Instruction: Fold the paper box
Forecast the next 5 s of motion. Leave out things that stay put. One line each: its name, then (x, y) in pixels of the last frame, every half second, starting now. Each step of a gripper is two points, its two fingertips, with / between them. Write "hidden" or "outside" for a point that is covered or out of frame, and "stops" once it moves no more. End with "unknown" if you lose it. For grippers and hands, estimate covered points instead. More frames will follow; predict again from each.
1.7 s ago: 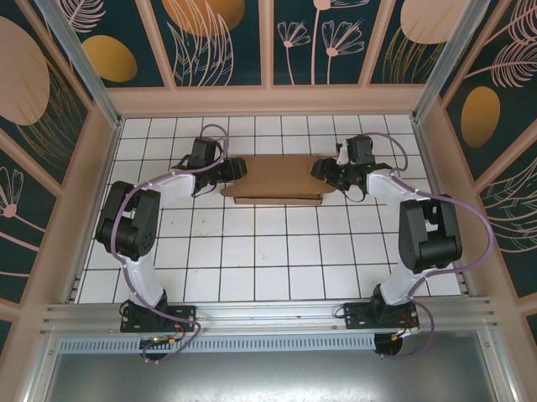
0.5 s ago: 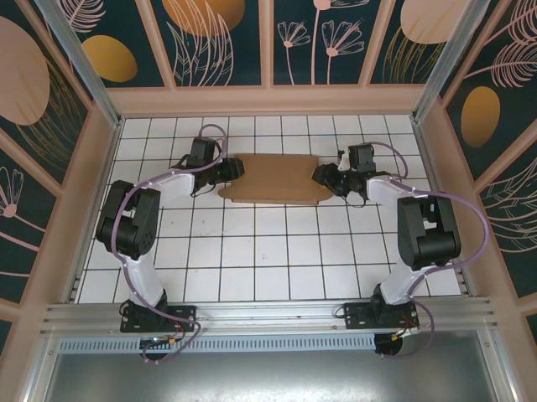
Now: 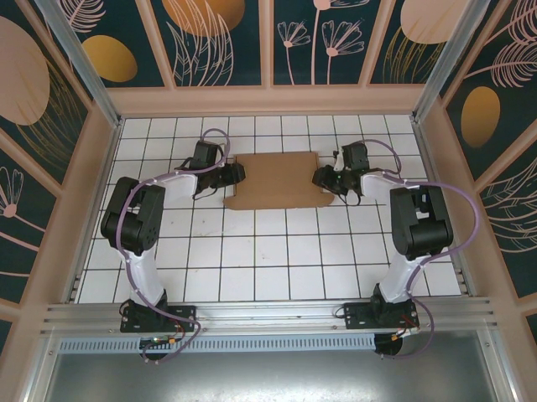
brown cardboard box: (278, 181) (276, 180) (275, 180) (273, 179) (269, 178) (265, 178) (262, 178) (265, 177) (275, 178) (281, 178) (280, 178)
robot's left gripper: (231, 177)/(242, 174) (231, 175)/(240, 173) (221, 175)/(234, 172) (228, 177)/(235, 175) (223, 175)/(229, 173) (222, 175)/(226, 174) (219, 175)/(221, 173) (214, 176)/(220, 172) (193, 155)/(201, 145) (243, 195)/(252, 179) (248, 192)/(257, 178)
robot's right gripper: (315, 180)/(323, 184) (314, 178)/(323, 182) (318, 165)/(333, 170) (310, 176)/(324, 182) (313, 174)/(324, 182) (303, 171)/(312, 180) (296, 170)/(304, 179) (292, 179)/(296, 186) (309, 181)/(314, 188) (305, 188)/(310, 195) (304, 189)/(309, 197)

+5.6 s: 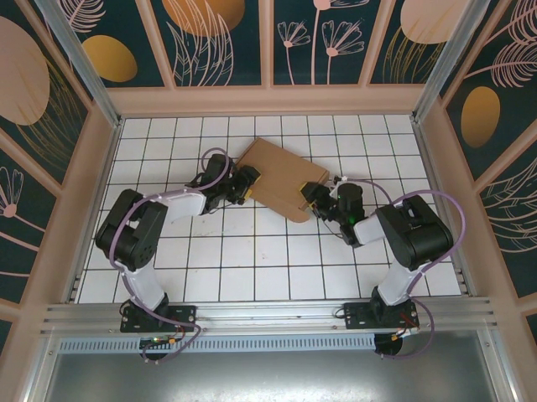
brown cardboard box: (279, 178) (273, 182) (267, 186) (263, 186) (262, 182) (263, 182) (261, 176) (258, 172) (260, 192) (263, 211) (263, 221)
robot's left gripper: (251, 190)/(259, 177) (251, 182)/(256, 173) (238, 151)/(251, 151) (248, 185)/(257, 201) (255, 182)/(259, 200) (258, 181)/(259, 201) (258, 185)/(258, 204) (258, 177)/(257, 187) (253, 180)/(253, 193) (262, 213)/(262, 230) (270, 214)/(270, 235)
robot's right gripper: (301, 188)/(305, 196) (296, 184)/(300, 193) (293, 190)/(297, 199) (291, 188)/(294, 198) (292, 185)/(295, 195) (292, 184)/(295, 195) (292, 182)/(295, 193) (293, 179)/(294, 189) (316, 177)/(320, 188) (315, 190)/(322, 198) (306, 201)/(313, 208)

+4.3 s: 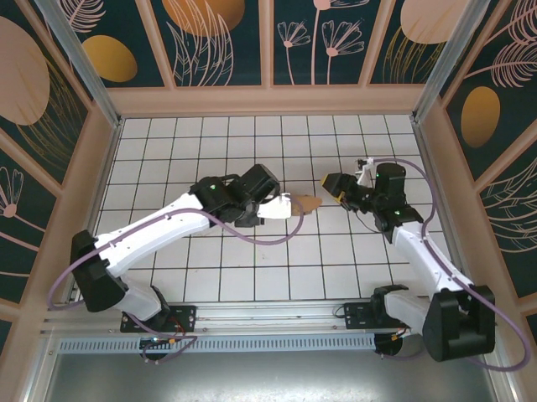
brown cardboard box: (263, 207) (263, 217) (263, 227) (267, 224) stops
robot's left gripper: (259, 197)/(259, 213) (266, 219)/(266, 238) (271, 212)/(272, 232) (275, 208)/(278, 229) (277, 204)/(280, 226) (278, 203)/(282, 223) (278, 202)/(282, 221) (280, 201)/(284, 220) (279, 199)/(284, 221) (271, 187)/(281, 206) (217, 183)/(227, 182)
robot's right gripper: (321, 182)/(327, 189) (306, 201)/(313, 209) (318, 191)/(325, 196) (314, 190)/(324, 192) (309, 198)/(321, 199) (309, 204)/(320, 207) (311, 203)/(321, 205) (305, 196)/(309, 196) (305, 203)/(307, 204) stops

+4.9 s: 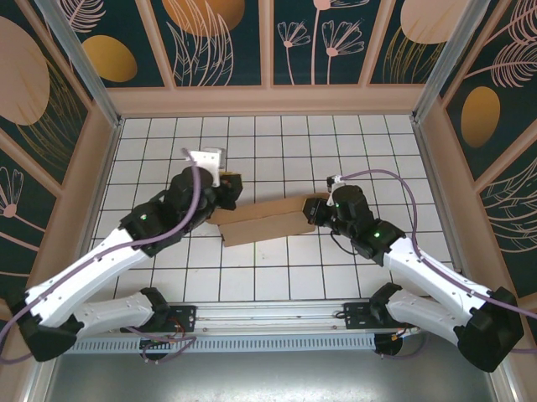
robot's left gripper: (232, 174)/(238, 175) (203, 211)/(216, 203) (205, 220)/(217, 210) (204, 213)/(216, 202) (211, 202)/(229, 191) (216, 215)/(233, 203) (216, 210)/(232, 199) (203, 192)/(225, 185) (205, 179)/(222, 192) (216, 187)/(224, 204) (214, 193)/(219, 204)
robot's right gripper: (305, 204)/(308, 204) (305, 205)/(308, 206) (305, 207)/(308, 207) (306, 206)/(309, 207) (306, 205)/(309, 206) (306, 205)/(309, 206) (305, 205)/(309, 206) (302, 196)/(311, 195) (306, 195)/(313, 187) (313, 197)/(317, 187) (317, 190)/(320, 182)

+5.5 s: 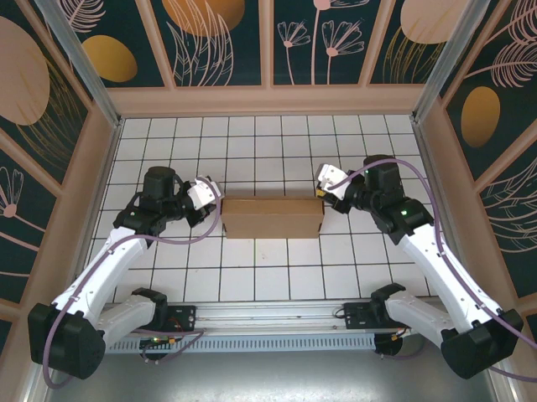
brown cardboard box: (273, 217) (273, 217) (273, 215) (271, 209) (268, 200) (267, 195) (269, 193) (266, 196) (265, 198) stops
robot's left gripper: (218, 198)/(219, 199) (218, 196)/(218, 197) (219, 193)/(219, 193) (219, 192)/(219, 192) (219, 183)/(219, 183) (217, 177)/(217, 177) (216, 178)/(216, 178) (218, 176)/(218, 176) (215, 179)/(215, 179) (216, 183)/(216, 183) (216, 188)/(216, 188)
robot's right gripper: (318, 188)/(322, 179) (320, 204)/(326, 192) (327, 200)/(329, 196) (327, 195)/(327, 195) (324, 182)/(325, 181) (319, 178)/(319, 178) (314, 169)/(314, 169) (315, 172)/(315, 172) (314, 179)/(314, 179) (315, 181)/(315, 181) (316, 185)/(316, 185)

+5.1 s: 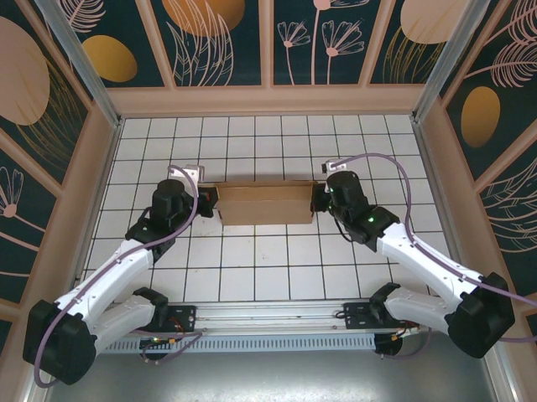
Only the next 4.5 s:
robot's left gripper: (216, 188)/(216, 188) (216, 190)/(216, 190) (216, 192)/(216, 192) (215, 192)/(216, 192) (215, 192)/(215, 192) (214, 195)/(216, 195) (205, 205)/(213, 205) (203, 188)/(213, 187) (209, 195)/(216, 193) (210, 201)/(216, 199)
robot's right gripper: (316, 186)/(316, 186) (317, 191)/(317, 191) (314, 193)/(317, 193) (306, 188)/(320, 186) (311, 176)/(320, 178) (309, 188)/(316, 189) (310, 188)/(317, 189) (312, 188)/(321, 189) (311, 190)/(320, 191) (311, 194)/(321, 195)

